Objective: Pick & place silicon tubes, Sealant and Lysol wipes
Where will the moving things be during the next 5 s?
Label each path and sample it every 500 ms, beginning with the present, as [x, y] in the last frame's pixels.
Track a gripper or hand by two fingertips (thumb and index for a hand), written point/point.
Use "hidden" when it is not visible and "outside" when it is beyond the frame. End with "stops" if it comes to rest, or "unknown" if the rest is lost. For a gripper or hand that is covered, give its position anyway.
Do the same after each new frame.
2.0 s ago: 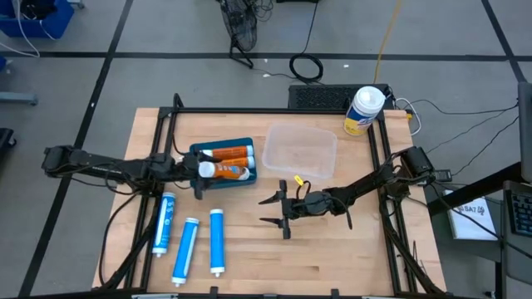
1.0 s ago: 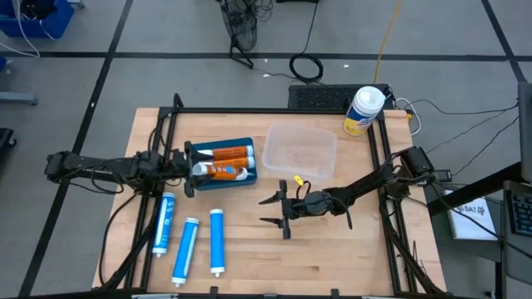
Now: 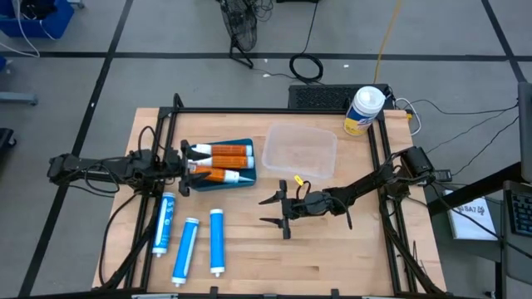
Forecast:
blue silicone tube: [217, 242] [217, 242] [217, 242] [217, 242] [217, 242] [215, 242] [211, 242] [206, 243] stops
robot's left gripper: [212, 157]/[213, 173] [212, 161]/[210, 177] [211, 160]/[209, 175] [207, 172]/[203, 187] [207, 172]/[203, 188] [209, 173]/[204, 189] [212, 178]/[208, 193] [219, 199]/[218, 212] [203, 207]/[213, 215] [205, 229]/[217, 233] [193, 245]/[207, 245]
robot's right gripper: [258, 218]/[257, 204] [258, 218]/[257, 205] [258, 218]/[257, 205] [259, 222]/[258, 208] [236, 246]/[231, 235] [216, 255]/[209, 243] [219, 248]/[214, 237] [265, 220]/[264, 209] [300, 205]/[301, 194] [311, 181]/[314, 171] [312, 183]/[315, 172]

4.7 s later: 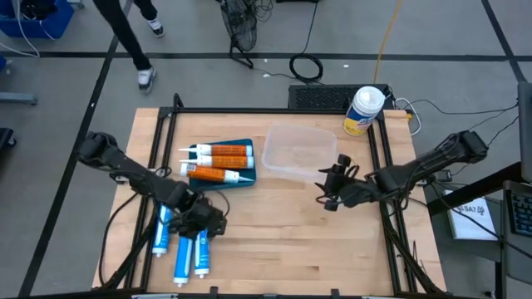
blue silicone tube: [201, 243] [204, 243] [208, 240] [233, 231] [262, 225] [273, 221] [277, 217] [280, 216] [283, 215] [286, 211] [288, 197]
blue silicone tube: [184, 251] [185, 251] [182, 251] [177, 249] [175, 248] [176, 248] [178, 249] [182, 251] [188, 253] [194, 256] [204, 260]
hand on the right: outside [102, 47]/[110, 52] [91, 86]/[99, 89] [86, 116]/[96, 117] [100, 140]/[111, 140] [107, 148]/[116, 149] [105, 147]/[114, 149] [105, 146]/[114, 148] [105, 146]/[114, 148] [104, 145]/[114, 147] [103, 141]/[112, 142]
robot's left gripper: [197, 239]/[212, 240] [196, 243]/[210, 244] [202, 237]/[213, 244] [241, 223]/[244, 234] [267, 215]/[265, 228] [289, 219]/[283, 232] [294, 217]/[286, 230] [294, 210]/[287, 224] [295, 209]/[289, 222] [295, 208]/[289, 221] [278, 201]/[270, 221]
robot's right gripper: [314, 181]/[317, 171] [310, 183]/[313, 172] [309, 183]/[313, 172] [309, 182]/[313, 172] [308, 199]/[308, 188] [304, 201]/[304, 189] [297, 213]/[296, 198] [294, 230]/[290, 208] [288, 230]/[285, 209] [284, 222]/[282, 207] [290, 222]/[287, 207]

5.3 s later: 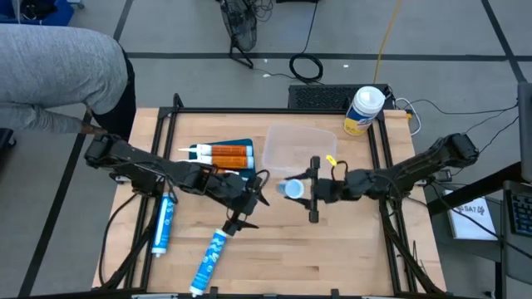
blue silicone tube: [289, 188] [284, 164] [279, 141] [274, 117] [288, 129] [298, 138] [300, 144] stops
robot's left gripper: [270, 206]/[259, 227] [249, 169]/[242, 193] [217, 138]/[216, 163] stops
robot's right gripper: [284, 194]/[285, 179] [278, 172]/[280, 157] [274, 130]/[280, 118] [263, 114]/[270, 104] [278, 127]/[284, 116] [286, 138]/[291, 128] [289, 144]/[293, 134] [290, 147]/[294, 137] [284, 147]/[293, 133] [277, 144]/[286, 131] [256, 169]/[260, 151]

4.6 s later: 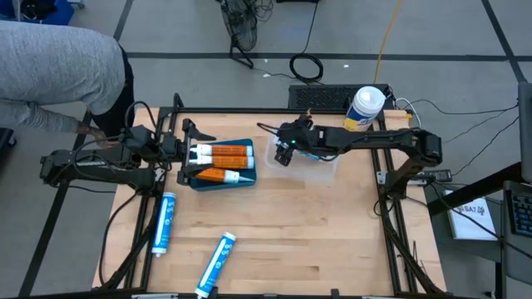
blue silicone tube: [164, 223] [164, 223] [164, 223] [164, 223] [164, 223] [164, 223] [164, 223] [164, 223] [166, 225] [174, 228] [189, 222]
hand on the right: [100, 141]/[111, 143] [99, 141]/[110, 143] [95, 140]/[106, 142] [44, 155]/[55, 155] [21, 172]/[32, 170] outside outside outside outside outside outside
robot's left gripper: [217, 138]/[216, 163] [217, 138]/[216, 163] [217, 138]/[216, 163] [217, 138]/[216, 163] [199, 164]/[205, 179] [156, 193]/[173, 203] [146, 206]/[166, 212] [151, 217]/[171, 223] [168, 225]/[186, 230] [173, 226]/[188, 233] [189, 228]/[195, 235]
robot's right gripper: [276, 143]/[284, 129] [254, 179]/[256, 160] [258, 213]/[254, 193] [259, 217]/[255, 197] [262, 214]/[258, 194] [266, 210]/[261, 191] [266, 210]/[262, 191] [270, 210]/[265, 191] [275, 209]/[270, 191] [274, 206]/[269, 188] [274, 191]/[273, 172]

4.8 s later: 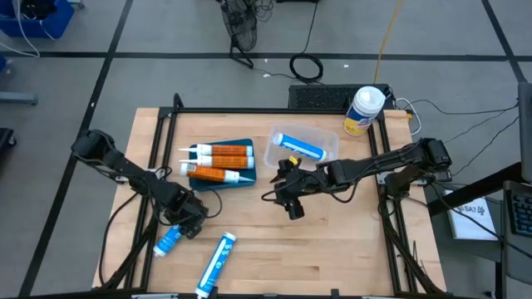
blue silicone tube: [178, 230] [207, 211] [235, 191] [259, 186] [266, 190] [268, 191] [267, 192] [269, 194] [275, 190] [279, 185] [288, 172]
robot's left gripper: [178, 225]/[185, 232] [209, 216]/[211, 226] [250, 186]/[249, 201] [271, 183]/[267, 197] [277, 186]/[274, 200] [278, 187]/[275, 201] [278, 179]/[274, 198] [248, 164]/[243, 188] [229, 155]/[228, 176] stops
robot's right gripper: [272, 200]/[269, 182] [285, 182]/[286, 163] [288, 183]/[291, 165] [276, 195]/[276, 177] [267, 201]/[267, 182] [264, 203]/[263, 189] [264, 203]/[263, 190] [268, 204]/[267, 191] [274, 200]/[273, 187] [277, 195]/[276, 182] [285, 186]/[285, 173]

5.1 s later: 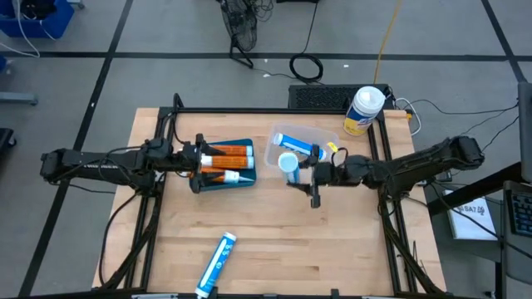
blue silicone tube: [300, 147] [300, 147] [300, 147] [300, 147] [300, 147] [300, 147] [300, 148] [300, 148] [300, 150] [299, 157] [298, 164]
blue silicone tube: [290, 169] [278, 130] [284, 138] [290, 142] [293, 147] [294, 147] [295, 146] [296, 145] [297, 145] [297, 149] [298, 154]
robot's right gripper: [285, 180]/[286, 166] [278, 142]/[283, 129] [289, 147]/[293, 135] [296, 149]/[300, 139] [300, 156]/[303, 146] [300, 155]/[303, 146] [302, 156]/[305, 147] [306, 154]/[310, 144] [305, 154]/[310, 145] [304, 154]/[310, 144] [298, 154]/[306, 140]

